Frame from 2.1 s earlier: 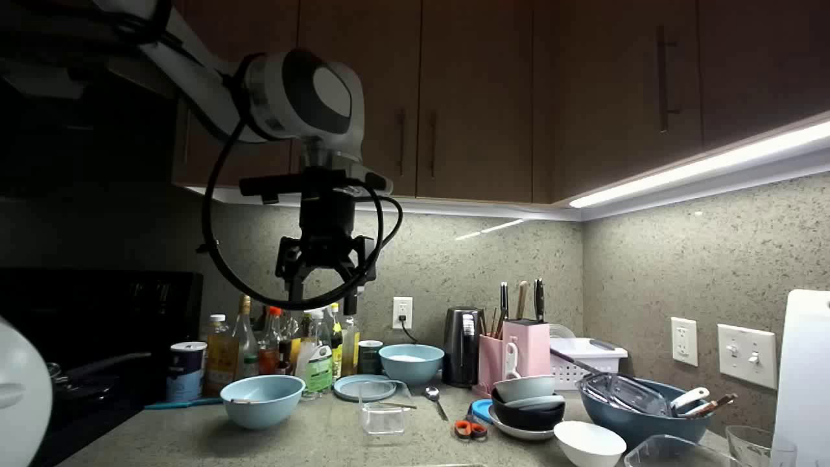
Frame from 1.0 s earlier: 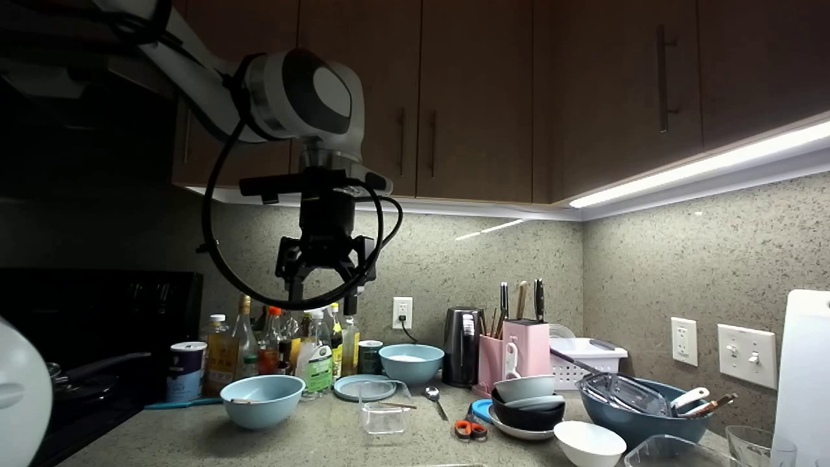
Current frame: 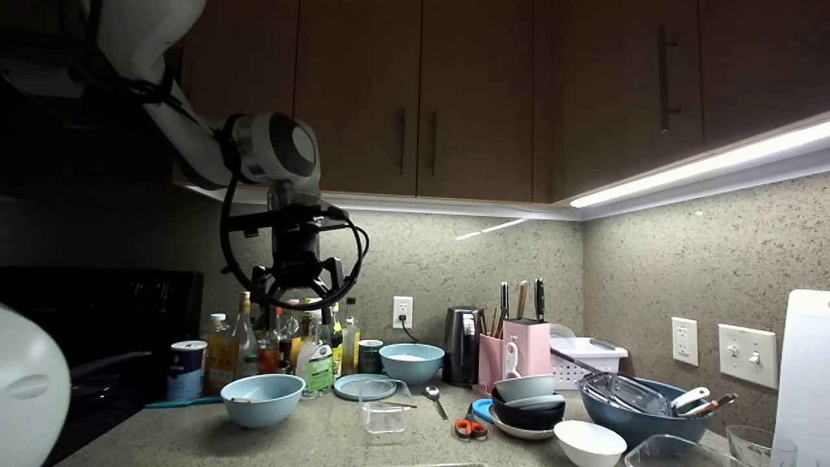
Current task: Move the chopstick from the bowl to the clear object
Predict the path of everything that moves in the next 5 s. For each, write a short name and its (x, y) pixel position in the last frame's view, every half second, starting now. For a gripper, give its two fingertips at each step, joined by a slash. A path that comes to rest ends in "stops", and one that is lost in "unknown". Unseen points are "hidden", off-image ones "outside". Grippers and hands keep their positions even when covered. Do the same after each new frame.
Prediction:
gripper: (325, 326)/(274, 331) (326, 326)/(276, 332) (305, 353)/(258, 358) (294, 368)/(248, 374) (282, 384)/(236, 390) (260, 401)/(213, 409) (256, 400)/(230, 404) (249, 396)/(247, 397) (257, 395)/(242, 397) (267, 394)/(232, 400) (269, 397)/(224, 404)

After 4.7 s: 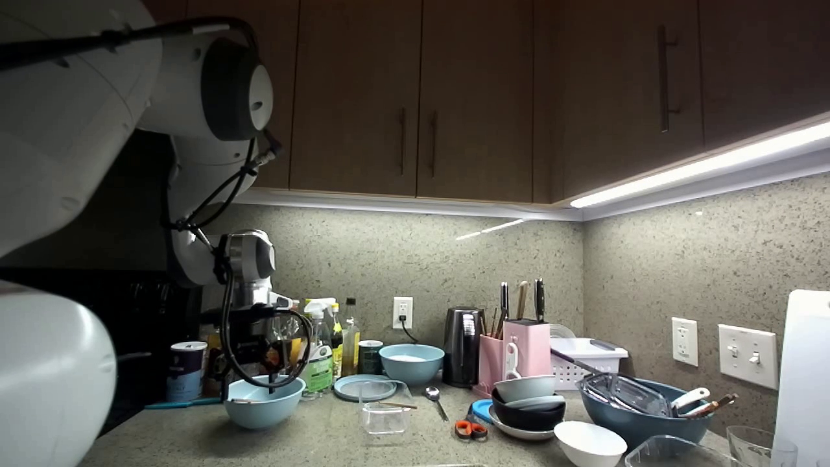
wooden chopstick: (257, 405) (257, 405) (258, 404) (261, 401) (264, 387) (268, 361) (280, 346) (313, 362) (343, 374) (350, 375) (364, 385)
gripper: (270, 394)/(228, 400) (269, 400)/(225, 407) (260, 410)/(238, 413) (249, 412)/(245, 412) (252, 386)/(248, 387) (254, 347)/(250, 348) (257, 350)/(253, 351) (303, 379)/(299, 380) (337, 379)/(333, 380) (338, 377)/(334, 378) (367, 389)/(363, 390)

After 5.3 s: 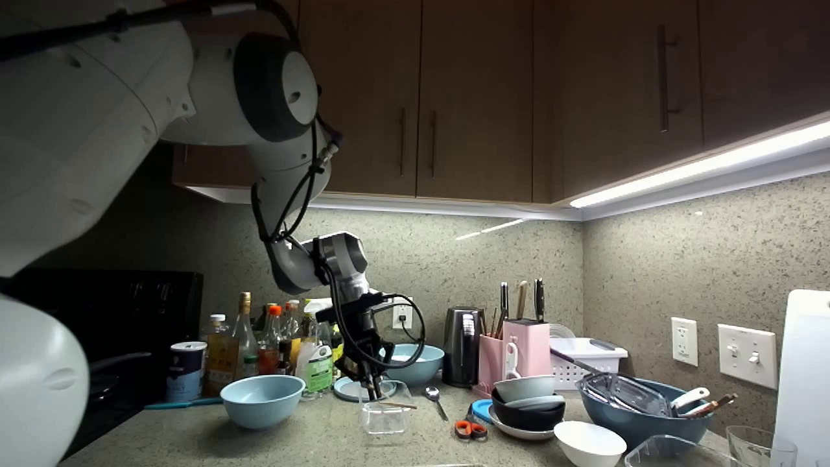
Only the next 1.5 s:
wooden chopstick: (373, 394) (380, 405) stops

